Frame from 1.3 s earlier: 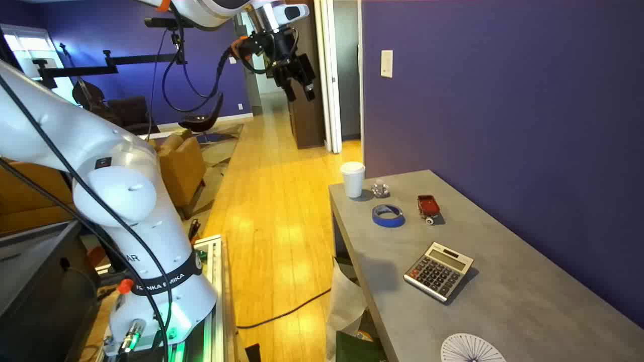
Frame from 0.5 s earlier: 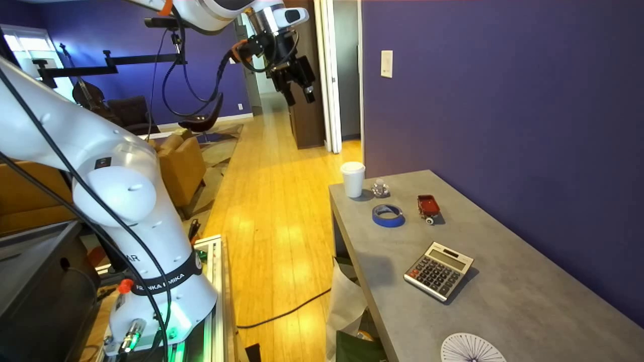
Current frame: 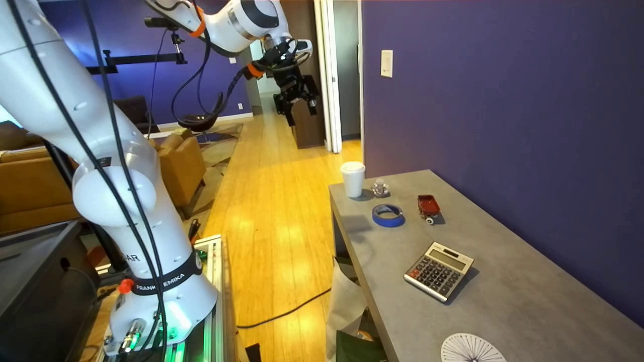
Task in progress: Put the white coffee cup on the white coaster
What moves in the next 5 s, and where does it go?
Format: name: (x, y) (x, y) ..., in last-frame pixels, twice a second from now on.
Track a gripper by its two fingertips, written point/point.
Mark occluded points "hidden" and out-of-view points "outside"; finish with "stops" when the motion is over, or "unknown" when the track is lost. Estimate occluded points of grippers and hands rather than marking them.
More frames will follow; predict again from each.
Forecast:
gripper: (315, 115)/(295, 125) (329, 120)/(308, 134) (331, 124)/(310, 137) (332, 126)/(310, 140) (328, 138)/(308, 152) (331, 153)/(316, 168) (332, 161)/(318, 175) (333, 164)/(319, 177) (340, 174)/(328, 187) (346, 178)/(336, 191) (350, 179)/(341, 192)

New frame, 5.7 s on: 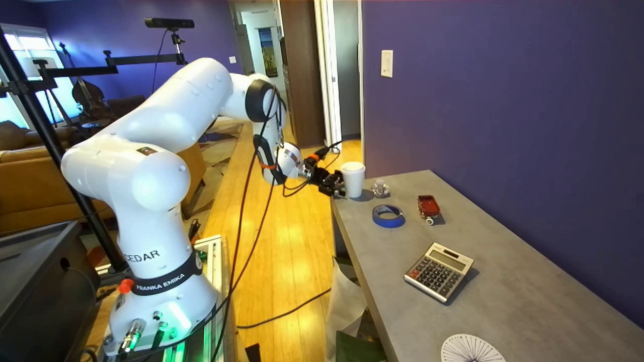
white coffee cup: (353, 179) (353, 179) (353, 179) (353, 179) (354, 178) (353, 174) (352, 168) (354, 164) (361, 167) (363, 181) (363, 183)
gripper: (355, 181)/(346, 193) (357, 184)/(348, 195) (358, 184)/(349, 195) (359, 185)/(352, 194) (359, 185)/(353, 193) (358, 182)/(353, 190) (359, 175)/(352, 183) (363, 172)/(353, 180) (375, 177)/(360, 187) (380, 193)/(361, 204) (380, 195)/(361, 207)

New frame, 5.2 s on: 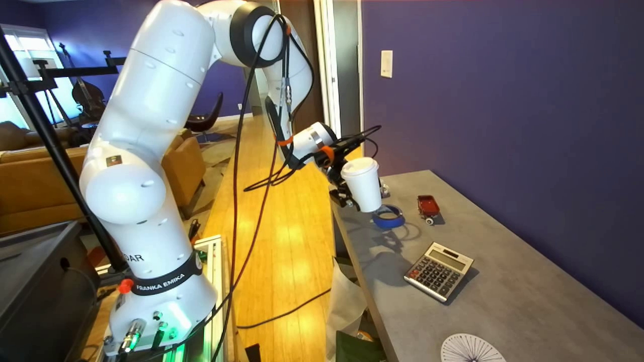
white coffee cup: (363, 184) (396, 204) (431, 246) (446, 286) (452, 309) (455, 313) (473, 325) (483, 333) (492, 340) (496, 343) (499, 346)
gripper: (381, 195)/(361, 207) (414, 217)/(389, 228) (454, 267)/(420, 275) (468, 309)/(430, 314) (473, 335)/(433, 338) (474, 336)/(435, 338) (489, 342)/(449, 345) (499, 360)/(459, 360) (501, 361)/(462, 361) (502, 359)/(462, 359) (505, 356)/(458, 357)

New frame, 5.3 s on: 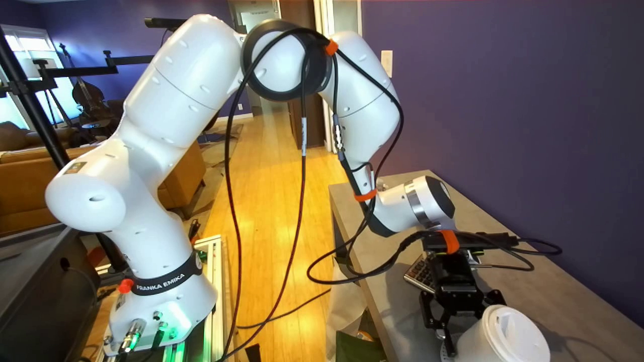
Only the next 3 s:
gripper: (506, 355)/(456, 355) (507, 350)/(452, 351) (505, 348)/(451, 349) (493, 298)/(444, 305) (457, 263)/(407, 270) (422, 234)/(379, 240) (406, 216)/(369, 219)

